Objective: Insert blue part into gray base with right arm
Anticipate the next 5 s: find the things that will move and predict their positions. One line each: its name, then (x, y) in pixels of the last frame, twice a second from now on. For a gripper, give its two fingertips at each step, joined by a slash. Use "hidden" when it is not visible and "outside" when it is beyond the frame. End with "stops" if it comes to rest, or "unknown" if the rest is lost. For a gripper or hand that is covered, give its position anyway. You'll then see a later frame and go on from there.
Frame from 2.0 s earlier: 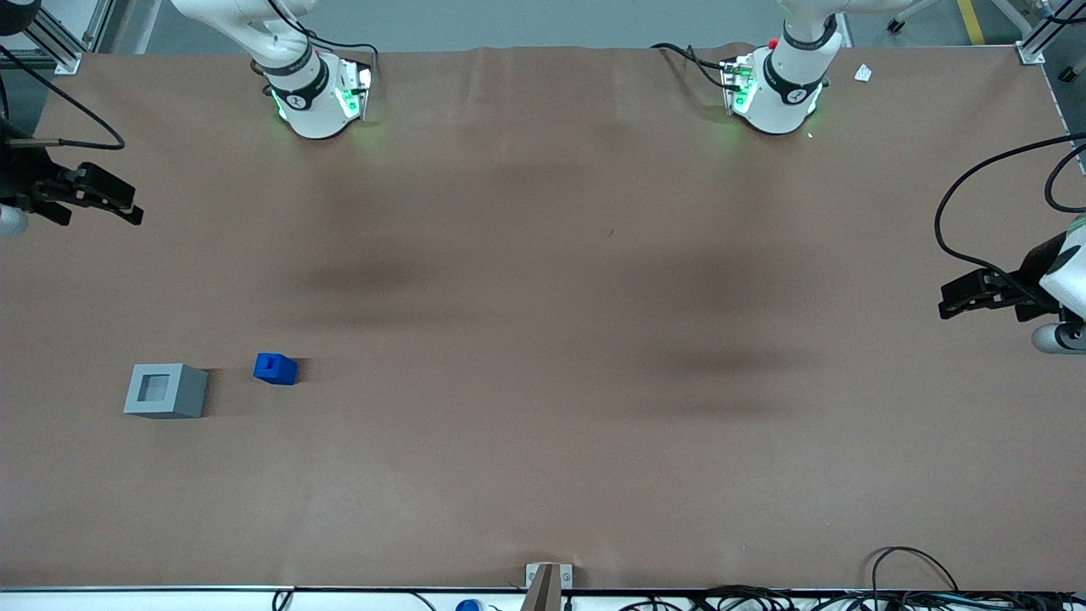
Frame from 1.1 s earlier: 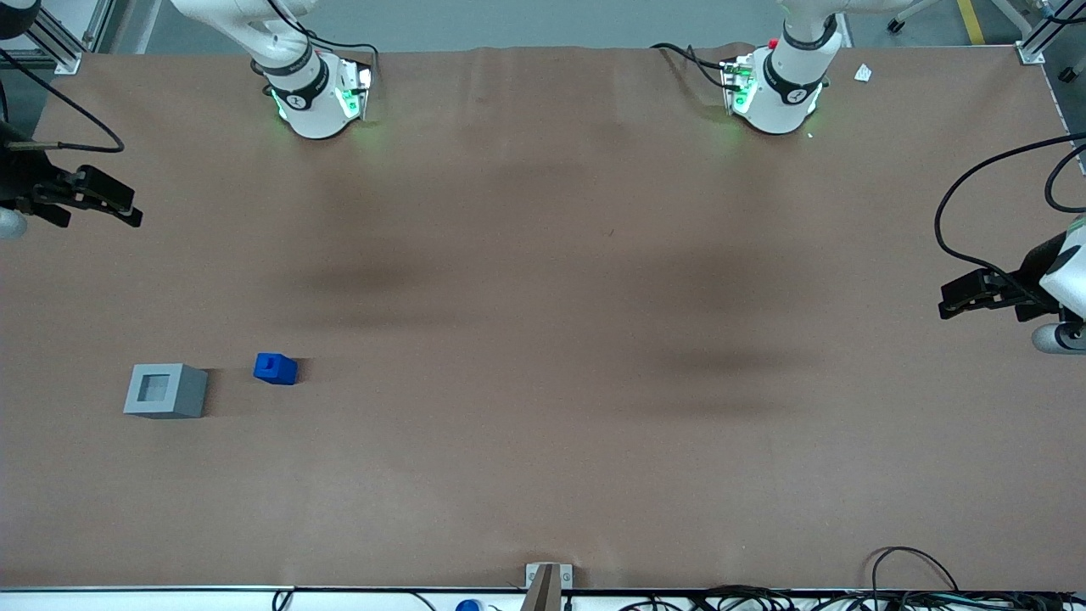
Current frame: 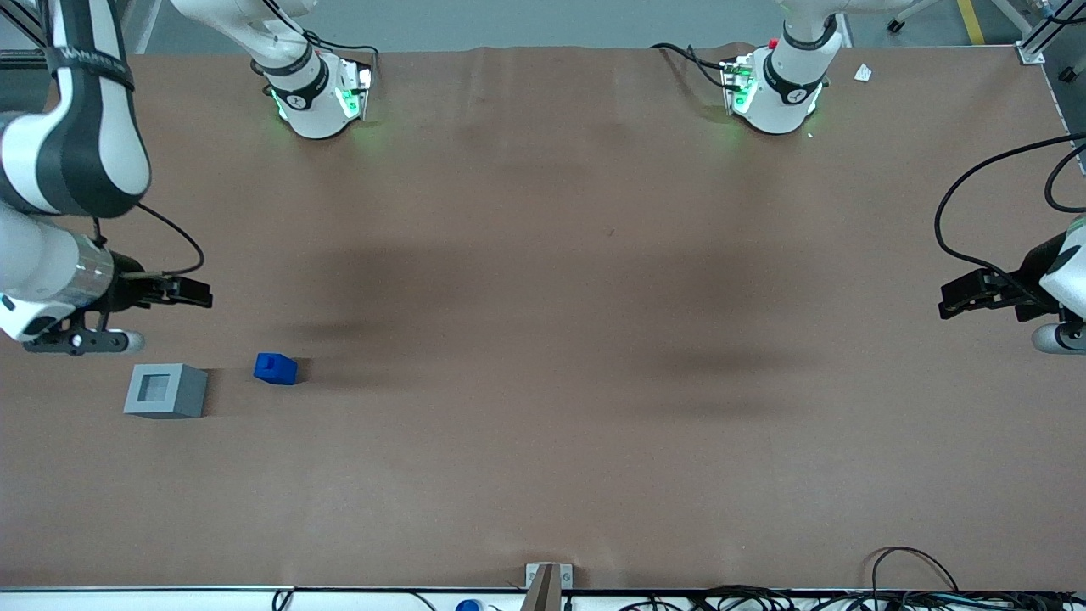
blue part: (275, 368) (275, 368) (275, 368) (275, 368) (275, 368) (275, 368) (273, 368) (266, 371) (226, 374) (167, 375) (143, 377)
gripper: (156, 303)/(211, 302) (193, 339)/(244, 338) (227, 358)/(273, 358) (241, 361)/(284, 362) (245, 363)/(287, 363) (249, 364)/(289, 365) (257, 364)/(285, 365) (258, 366)/(282, 367) (216, 364)/(240, 369) (149, 368)/(175, 373) (117, 372)/(143, 375)

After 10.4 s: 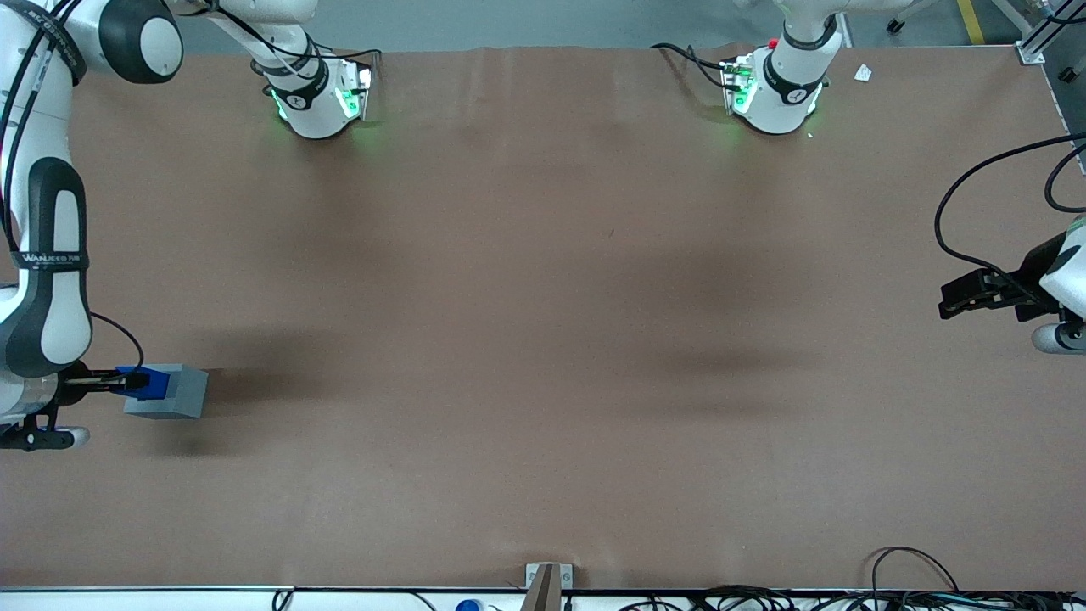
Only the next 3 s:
gripper: (126, 379)/(151, 379) (127, 380)/(152, 380) (134, 382)/(159, 382) (128, 382)/(163, 382) (122, 375)/(169, 373) (106, 337)/(162, 332) (121, 276)/(184, 272)

